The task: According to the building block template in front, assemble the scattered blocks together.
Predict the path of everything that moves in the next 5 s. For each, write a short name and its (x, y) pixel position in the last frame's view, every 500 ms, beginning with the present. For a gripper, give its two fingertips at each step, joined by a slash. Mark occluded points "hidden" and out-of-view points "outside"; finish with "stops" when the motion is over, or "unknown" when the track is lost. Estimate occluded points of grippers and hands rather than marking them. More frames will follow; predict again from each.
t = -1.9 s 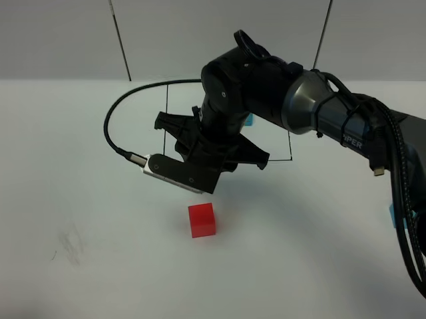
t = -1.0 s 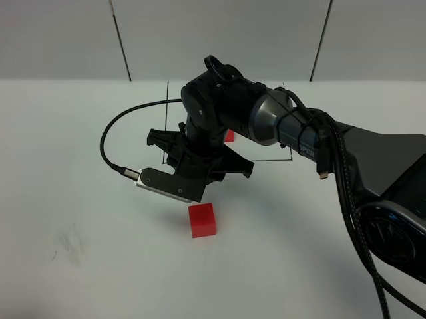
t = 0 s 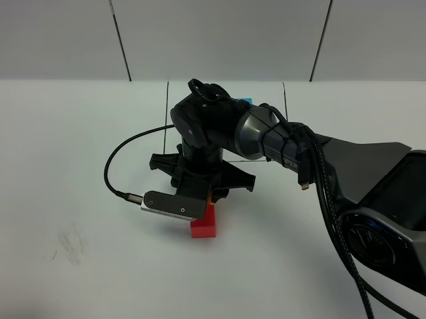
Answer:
orange block: (202, 197) (205, 200) (208, 201) (210, 202) (212, 203) stops
black robot gripper: (214, 200)/(190, 196) (218, 203)/(194, 199) (221, 205)/(197, 201) (223, 205)/(199, 201) (224, 207)/(201, 203) (225, 207)/(201, 203) (226, 208)/(199, 204) (230, 212)/(190, 205) (235, 208)/(184, 199) (240, 183)/(183, 167) (244, 157)/(193, 131)

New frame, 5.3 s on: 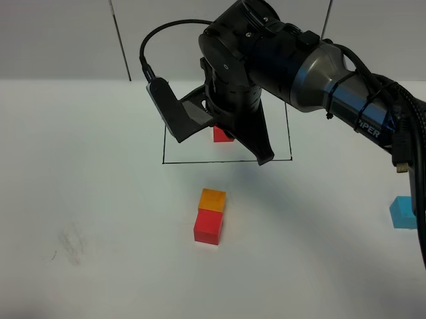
blue block: (407, 212) (407, 212) (407, 212) (407, 212) (407, 212) (407, 212) (407, 212) (407, 212) (407, 212) (405, 210) (398, 200)
black robot gripper: (244, 150)/(206, 117) (269, 122)/(255, 87) (311, 81)/(323, 51) (367, 92)/(391, 68) (400, 162)/(425, 141) (393, 190)/(425, 173) (393, 201)/(425, 184) (393, 211)/(425, 195) (389, 221)/(422, 203) (391, 221)/(417, 202) (389, 212)/(404, 191)

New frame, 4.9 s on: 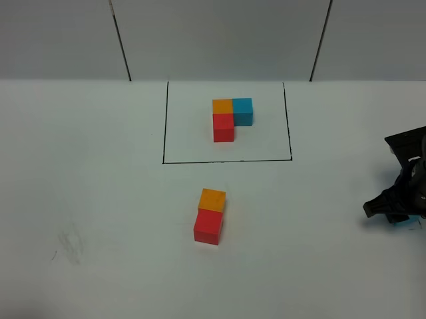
blue block: (404, 209) (377, 169) (331, 163) (289, 167) (265, 162) (249, 171) (243, 188) (244, 191) (241, 191) (238, 194) (236, 200)
black robot gripper: (393, 221)/(413, 201) (376, 183)/(378, 160) (329, 181)/(332, 154) (287, 186)/(291, 158) (263, 181)/(267, 153) (247, 189)/(251, 163) (240, 205)/(245, 180) (241, 209)/(246, 183) (238, 209)/(243, 184) (235, 212)/(240, 187) (233, 217)/(238, 192)

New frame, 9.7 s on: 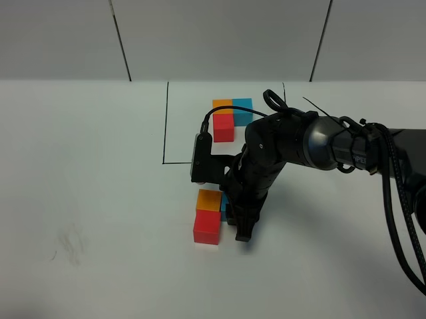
black robot gripper: (230, 223)/(234, 198) (230, 225)/(235, 191) (235, 228)/(240, 188) (239, 231)/(245, 185) (246, 227)/(250, 178) (265, 195)/(271, 147) (282, 165)/(290, 118) outside outside outside outside

